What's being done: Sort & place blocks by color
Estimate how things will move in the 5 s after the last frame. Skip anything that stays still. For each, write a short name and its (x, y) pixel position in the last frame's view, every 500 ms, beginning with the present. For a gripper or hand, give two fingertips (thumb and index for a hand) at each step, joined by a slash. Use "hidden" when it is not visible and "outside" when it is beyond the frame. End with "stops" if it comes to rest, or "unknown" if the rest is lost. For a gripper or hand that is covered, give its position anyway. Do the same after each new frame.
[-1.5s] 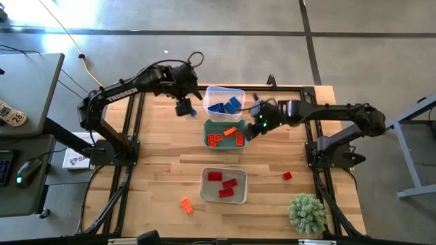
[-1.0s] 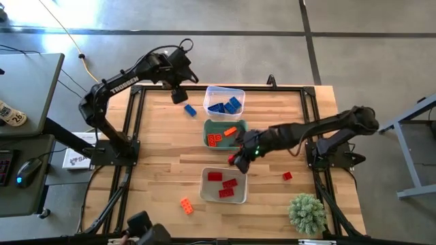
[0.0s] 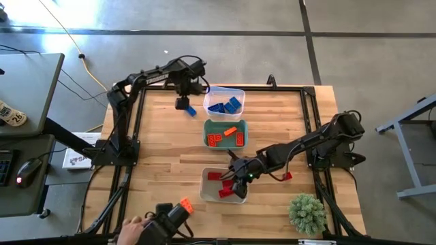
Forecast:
blue block: (190, 110) (190, 110) (190, 110) (190, 111) (193, 110) (202, 103) (211, 97) (215, 97) (219, 97) stops
human hand: (127, 221)/(151, 218) (131, 222)/(156, 218) (135, 223)/(161, 217) (137, 225)/(163, 219) (138, 229)/(163, 222) (146, 236)/(167, 229) (154, 244)/(171, 235) (157, 243)/(173, 233) (161, 243)/(176, 231) outside outside
robot's left gripper: (185, 95)/(184, 104) (193, 101)/(189, 109) (192, 104)/(188, 112) (191, 108)/(186, 115) (190, 109)/(187, 114) (190, 105)/(189, 109) (208, 95)/(209, 100) (216, 94)/(217, 99) (214, 92)/(216, 100) (208, 96)/(210, 105) (200, 115)/(201, 125)
robot's right gripper: (230, 188)/(233, 180) (234, 187)/(236, 178) (233, 184)/(236, 175) (234, 183)/(237, 174) (234, 182)/(237, 173) (234, 183)/(238, 175) (232, 178)/(237, 171) (234, 179)/(239, 172) (238, 182)/(244, 175) (257, 167)/(266, 161) (272, 164)/(281, 158)

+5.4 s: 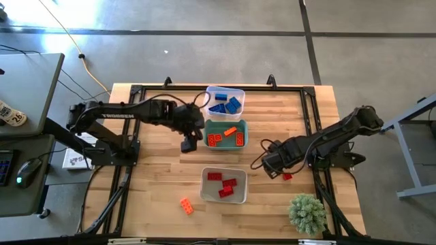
small red block: (287, 176) (287, 176) hidden hidden hidden (240, 174) (230, 181) (227, 183) (227, 183) (227, 183) (232, 180)
orange block: (187, 206) (187, 206) (187, 206) (187, 206) (187, 206) (187, 206) (187, 206) (186, 205) (186, 205) (185, 205) (191, 193)
robot's left gripper: (200, 128)/(201, 139) (197, 142)/(198, 153) (196, 147)/(198, 157) (192, 155)/(195, 165) (183, 170)/(185, 181) (182, 184)/(179, 196) (187, 197)/(179, 205) (189, 201)/(181, 207) (190, 200)/(181, 205) (186, 202)/(182, 204) (188, 194)/(184, 198)
robot's right gripper: (278, 168)/(287, 162) (285, 174)/(293, 168) (283, 178)/(292, 173) (286, 180)/(290, 177) (265, 178)/(268, 174) (236, 175)/(237, 171) (231, 182)/(233, 178) (227, 185)/(232, 177) (227, 185)/(231, 177) (226, 183)/(231, 175) (223, 174)/(230, 168)

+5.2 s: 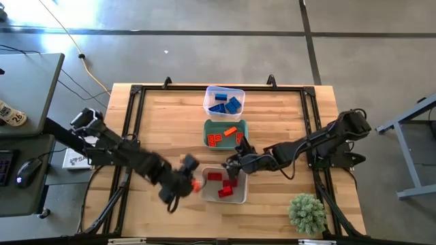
orange block: (194, 184) (212, 146) (218, 131) stops
robot's left gripper: (194, 181)/(191, 186) (208, 143)/(206, 148) (214, 125)/(212, 132) (218, 121)/(217, 130) (206, 111)/(206, 122) (176, 115)/(178, 124) (172, 129)/(173, 139) (174, 135)/(174, 144) (173, 132)/(174, 140) stops
robot's right gripper: (222, 165)/(229, 159) (223, 127)/(231, 121) (227, 107)/(237, 100) (232, 103)/(241, 96) (230, 105)/(239, 97) (231, 102)/(240, 96) (229, 102)/(238, 97) (235, 103)/(243, 98) (264, 102)/(272, 94) (271, 121)/(275, 112) (273, 128)/(276, 119)

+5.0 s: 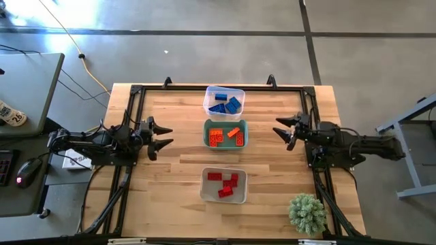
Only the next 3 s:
human hand: outside outside outside outside (1, 190)/(7, 183) (7, 175)/(22, 165) (12, 175)/(27, 164)

